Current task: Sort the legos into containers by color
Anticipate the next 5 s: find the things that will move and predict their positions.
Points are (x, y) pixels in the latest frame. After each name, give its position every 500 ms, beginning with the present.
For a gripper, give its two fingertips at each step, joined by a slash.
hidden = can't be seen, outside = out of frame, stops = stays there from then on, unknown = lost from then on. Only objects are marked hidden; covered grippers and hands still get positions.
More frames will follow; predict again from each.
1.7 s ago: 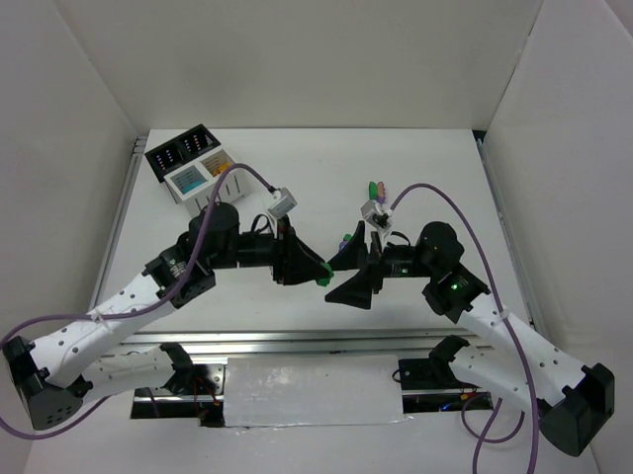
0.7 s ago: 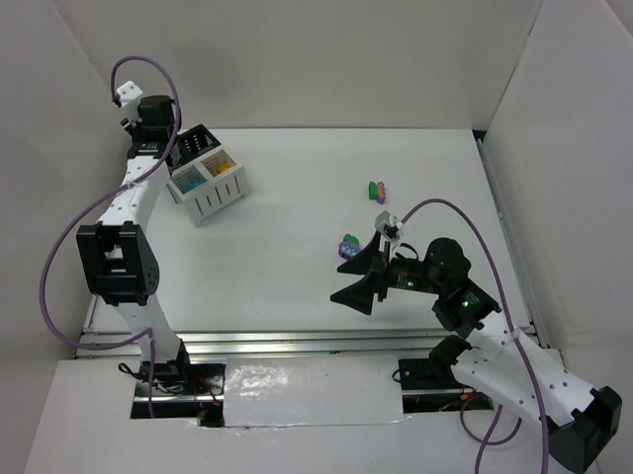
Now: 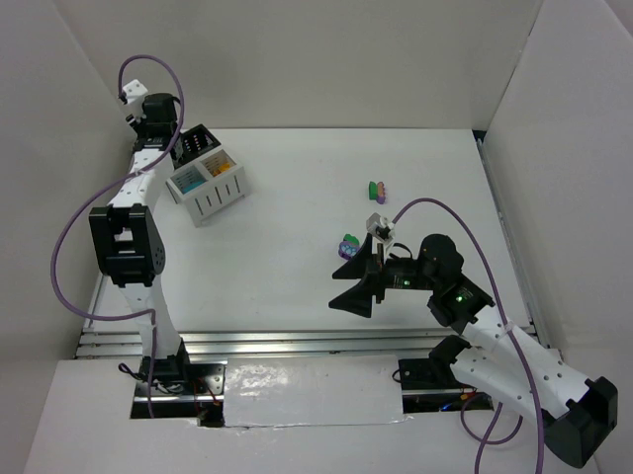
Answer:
green lego brick: (351, 240) (351, 240) (351, 240) (351, 240) hidden hidden hidden (303, 252) (283, 263) (284, 259) (287, 255)
purple lego with blue flower print: (349, 251) (349, 251) (349, 251) (349, 251) (349, 251) (349, 251) (329, 255) (303, 266) (284, 277) (285, 273) (288, 269)
robot's left gripper: (148, 136)/(158, 129) (146, 145)/(169, 129) (188, 158)/(220, 141) (215, 248)/(248, 242) (223, 257)/(254, 254) (226, 258)/(257, 255) (228, 257)/(258, 255) (257, 250)/(279, 246) (277, 249)/(292, 247) (285, 253)/(292, 252) (290, 246)/(295, 248)
robot's right gripper: (329, 302)/(332, 275) (327, 299)/(332, 273) (331, 237)/(363, 238) (339, 249)/(368, 243) (332, 251)/(360, 242) (340, 255)/(359, 250) (334, 266)/(353, 259) (301, 278)/(314, 262) (283, 289)/(294, 270) (284, 286)/(297, 267) (290, 288)/(310, 260)

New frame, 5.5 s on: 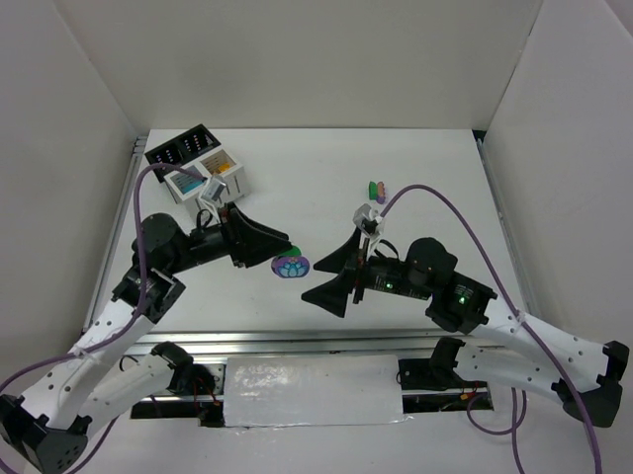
green lego brick: (290, 251) (288, 259) (283, 249) (262, 195) (196, 156) (172, 149) (171, 148) hidden hidden hidden hidden
purple lego with blue flower print: (290, 266) (287, 276) (282, 280) (292, 282) (314, 273) (320, 269) (321, 269) (323, 261) (324, 257) (325, 261) (324, 242)
robot's left gripper: (288, 237)/(291, 243) (289, 245)/(288, 255) (288, 243)/(289, 253) (258, 184)/(269, 185) (167, 143)/(179, 134) (158, 134)/(168, 126) (157, 146)/(168, 138) (154, 157)/(178, 137) (293, 194)/(306, 204) (323, 258)/(323, 275) (325, 249)/(328, 257)
robot's right gripper: (302, 292)/(314, 264) (287, 279)/(290, 269) (286, 282)/(289, 272) (293, 288)/(297, 278) (318, 274)/(326, 265) (320, 276)/(329, 267) (320, 274)/(329, 265) (322, 269)/(331, 261) (323, 258)/(329, 252) (325, 267)/(328, 259) (325, 268)/(335, 248)

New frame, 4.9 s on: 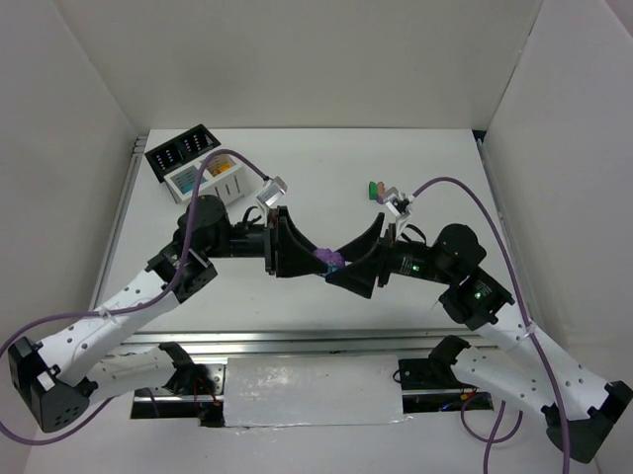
green lego brick: (373, 191) (373, 191) (373, 191) (373, 191) (373, 191) (373, 191) (373, 191) (373, 191) (332, 210) (271, 239) (261, 244)
robot's left gripper: (326, 258)/(327, 266) (206, 127)/(220, 121) (184, 131)/(196, 126) (184, 138)/(196, 133) (176, 142)/(205, 131) (175, 148)/(211, 135) (192, 243)/(227, 240) (202, 250)/(234, 249) (211, 246)/(241, 244) (241, 231)/(260, 225) (248, 238)/(263, 233)
robot's right gripper: (326, 273)/(333, 252) (335, 247)/(361, 243) (337, 253)/(364, 247) (330, 259)/(357, 253) (327, 255)/(354, 251) (355, 179)/(386, 188) (366, 186)/(395, 189) (366, 196)/(385, 197) (362, 212)/(377, 212) (273, 251)/(288, 243) (257, 254)/(274, 245)

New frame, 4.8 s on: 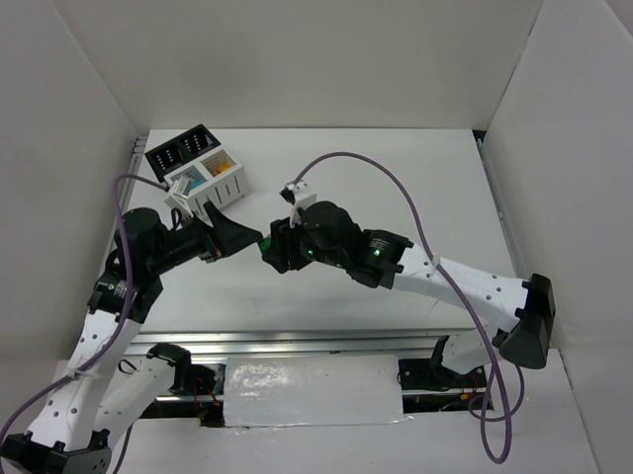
green lego brick: (264, 245) (258, 243) hidden hidden (270, 261) (268, 267) (266, 265) (265, 259) (265, 253) (253, 218) (239, 180)
purple lego with orange print: hidden hidden hidden (279, 251) (280, 257) (279, 267) (277, 267) (276, 261) (287, 254) (309, 248) (329, 255)
robot's left gripper: (245, 237)/(261, 233) (256, 236)/(263, 235) (260, 234)/(266, 232) (264, 237)/(269, 238) (268, 243)/(269, 251) (268, 250)/(267, 259) (269, 250)/(267, 259) (269, 240)/(270, 258) (269, 246)/(270, 254) (270, 237)/(272, 244) (159, 152)/(172, 144)
robot's right gripper: (264, 256)/(280, 247) (256, 255)/(273, 246) (258, 252)/(277, 244) (254, 260)/(284, 243) (287, 274)/(297, 252) (278, 277)/(282, 262) (275, 277)/(276, 269) (272, 270)/(275, 262) (273, 265)/(277, 258) (307, 254)/(310, 246) (325, 256)/(331, 249)

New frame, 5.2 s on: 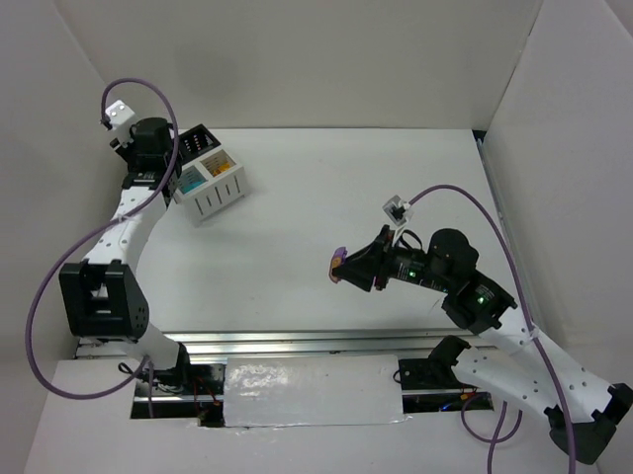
robot's left gripper: (131, 155)/(143, 146) (138, 147)/(148, 139) (142, 141)/(153, 134) (148, 143)/(159, 136) (175, 134)/(188, 130) (169, 109)/(182, 104) (173, 110)/(186, 105) (167, 112)/(181, 106) (174, 157)/(186, 151) (174, 170)/(185, 163) (175, 172)/(187, 165)

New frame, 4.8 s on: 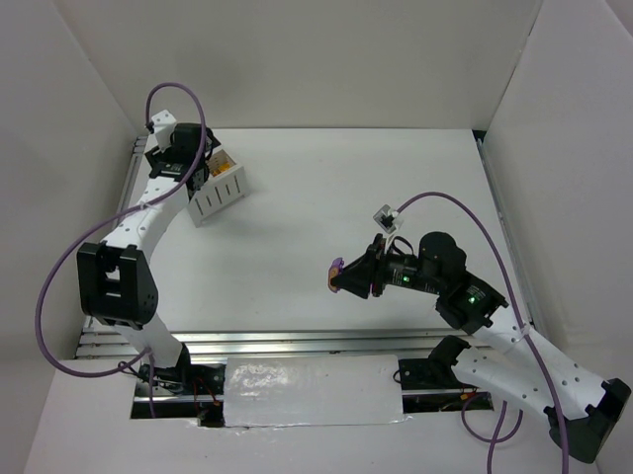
purple lego with orange print: (335, 275) (336, 276) (335, 276) (330, 279) (325, 281) (322, 278) (328, 273) (337, 276) (337, 274) (338, 274) (313, 228)
robot's left gripper: (175, 171)/(186, 164) (177, 174)/(188, 167) (173, 160)/(184, 153) (156, 141)/(167, 135) (160, 153)/(170, 147) (148, 152)/(174, 135) (299, 189)/(316, 200) (339, 264)/(343, 282) (341, 258)/(346, 277) (344, 259)/(347, 268) (327, 231)/(334, 239)
robot's right gripper: (332, 279)/(338, 272) (332, 280)/(338, 273) (332, 280)/(338, 273) (327, 284)/(332, 277) (322, 285)/(327, 279) (319, 285)/(325, 279) (324, 272)/(326, 266) (335, 282)/(335, 273) (335, 279)/(335, 270) (336, 280)/(337, 271) (339, 291)/(342, 266)

